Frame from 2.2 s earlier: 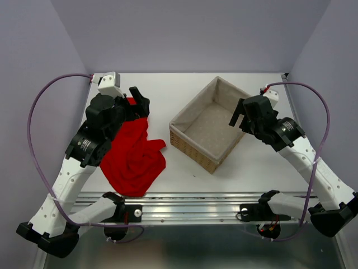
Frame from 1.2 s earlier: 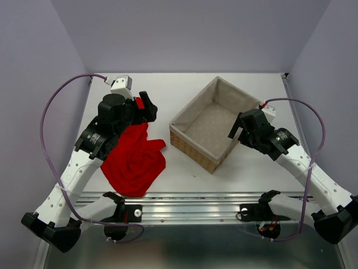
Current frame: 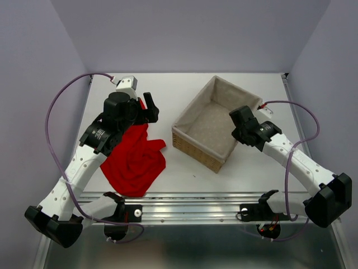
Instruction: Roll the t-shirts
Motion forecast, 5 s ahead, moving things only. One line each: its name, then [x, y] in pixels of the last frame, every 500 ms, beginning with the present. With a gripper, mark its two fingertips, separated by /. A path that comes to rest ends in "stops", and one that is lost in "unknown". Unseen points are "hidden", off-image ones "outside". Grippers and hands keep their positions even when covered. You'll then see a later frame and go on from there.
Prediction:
red t-shirt: [131, 151] [131, 151] [131, 151] [134, 150] [150, 145] [159, 142] [159, 142] [159, 142] [165, 142] [170, 142] [170, 142]
lined wicker basket: [216, 123] [239, 110] [242, 106] stops
robot's left gripper: [139, 111]/[158, 110] [136, 112]/[156, 111] [130, 136]/[149, 131] [134, 153]/[147, 149] [162, 134]/[162, 134] [144, 114]/[161, 109] [122, 145]/[134, 139] [128, 147]/[129, 146] [154, 155]/[154, 155] [180, 166]/[190, 165] [141, 134]/[153, 130]
robot's right gripper: [238, 133]/[238, 133] [258, 120]/[259, 121] [246, 99]/[262, 109] [225, 93]/[244, 99] [213, 101]/[233, 104] [188, 135]/[207, 134] [172, 164]/[191, 159] [177, 160]/[196, 157] [181, 152]/[201, 151] [200, 132]/[219, 135] [199, 144]/[218, 145]

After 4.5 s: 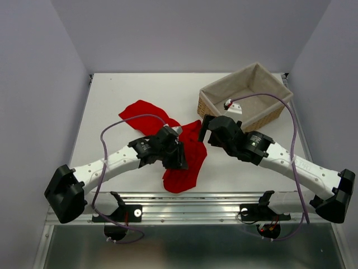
red t-shirt: [170, 142] [170, 142] [170, 142] [170, 142] [170, 142] [170, 142] [170, 139] [170, 134] stops
lined wicker basket: [243, 104] [243, 104] [243, 104] [243, 104] [243, 104] [243, 104] [243, 104] [243, 104] [243, 104] [245, 102] [251, 93]
robot's left gripper: [181, 168]/[188, 167] [144, 135]/[156, 131] [123, 127]/[133, 121] [121, 112]/[126, 109] [125, 116]/[125, 115] [124, 118]/[124, 118] [114, 99]/[114, 99] [113, 106]/[113, 106] [116, 112]/[116, 112] [118, 111]/[118, 111] [119, 110]/[119, 110]
robot's right gripper: [199, 131]/[219, 135] [200, 142]/[219, 144] [183, 157]/[202, 155] [185, 154]/[204, 153] [183, 158]/[202, 157] [183, 168]/[186, 168] [188, 131]/[188, 131] [199, 129]/[199, 129] [205, 148]/[222, 148] [212, 129]/[226, 130] [220, 112]/[233, 114]

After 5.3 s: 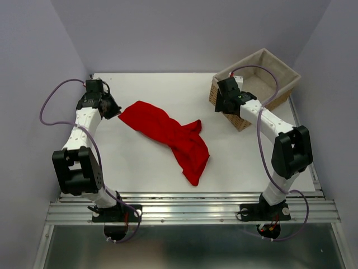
red t-shirt: [171, 136] [171, 136] [171, 136] [171, 136] [171, 136] [170, 137] [169, 137] [167, 123] [164, 97] [173, 122] [173, 128]
robot's left gripper: [120, 112]/[120, 112] [119, 116]/[121, 115] [120, 119]/[124, 117] [123, 116]/[127, 114] [129, 116]/[129, 116] [123, 106]/[123, 106] [123, 106]/[123, 106] [118, 81]/[118, 81] [87, 70]/[87, 70] [111, 143]/[119, 135] [127, 136]/[127, 136]
robot's right gripper: [222, 108]/[235, 110] [210, 117]/[226, 118] [203, 132]/[219, 134] [205, 135]/[222, 138] [207, 136]/[224, 139] [193, 153]/[210, 152] [194, 163]/[198, 163] [204, 101]/[204, 101] [230, 74]/[230, 74] [229, 151]/[244, 156] [218, 145]/[219, 146]

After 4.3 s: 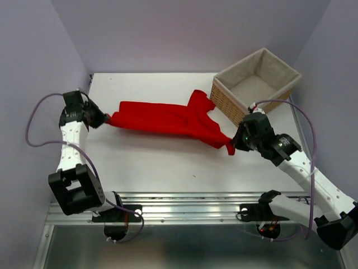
red t-shirt: [173, 120] [173, 126] [172, 132] [172, 135] [171, 130] stops
robot's left gripper: [109, 119]/[109, 118] [115, 137]/[118, 134] [130, 142]/[130, 142] [131, 130]/[131, 130] [130, 110]/[130, 110] [103, 125]/[110, 121] [109, 130]/[114, 127] [113, 128]/[115, 127] [114, 124]/[114, 124] [109, 118]/[109, 118] [111, 118]/[111, 118]
robot's right gripper: [230, 140]/[232, 140] [228, 143]/[235, 145] [206, 155]/[206, 155] [204, 148]/[204, 148] [200, 133]/[202, 133] [194, 137]/[202, 137] [197, 141]/[205, 141] [197, 141]/[205, 142] [197, 142]/[205, 142] [193, 177]/[207, 175] [199, 180]/[205, 179]

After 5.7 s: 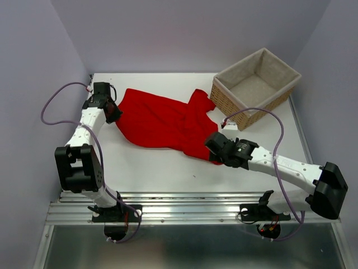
red t-shirt: [169, 124] [169, 124] [169, 124] [169, 124] [169, 126] [171, 128] [171, 127] [172, 128] [175, 132] stops
robot's right gripper: [213, 154]/[226, 155] [210, 158]/[224, 166] [208, 154]/[217, 163] [209, 155]/[209, 155] [209, 150]/[210, 151] [213, 165]/[223, 173] [211, 168]/[211, 168] [207, 149]/[207, 149] [213, 173]/[227, 181] [212, 175]/[225, 185] [204, 171]/[214, 183]

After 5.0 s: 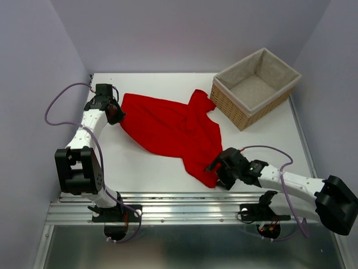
red t-shirt: [176, 132] [175, 131] [171, 123] [158, 96] [160, 96] [153, 112] [147, 133] [161, 154] [164, 151] [159, 141] [162, 134]
robot's left gripper: [123, 119]/[123, 119] [123, 120]/[123, 120] [123, 113]/[123, 113] [87, 43]/[87, 43] [70, 15]/[70, 15] [16, 29]/[16, 29] [50, 17]/[50, 17] [110, 84]/[110, 84] [121, 89]/[121, 89] [121, 75]/[121, 75] [128, 72]/[128, 72]
robot's right gripper: [204, 171]/[214, 183] [206, 169]/[210, 174] [205, 140]/[205, 140] [232, 76]/[232, 76] [248, 67]/[248, 67] [296, 77]/[296, 77] [276, 70]/[276, 70] [223, 98]/[223, 98] [226, 99]/[226, 99] [226, 92]/[226, 92] [226, 89]/[226, 89]

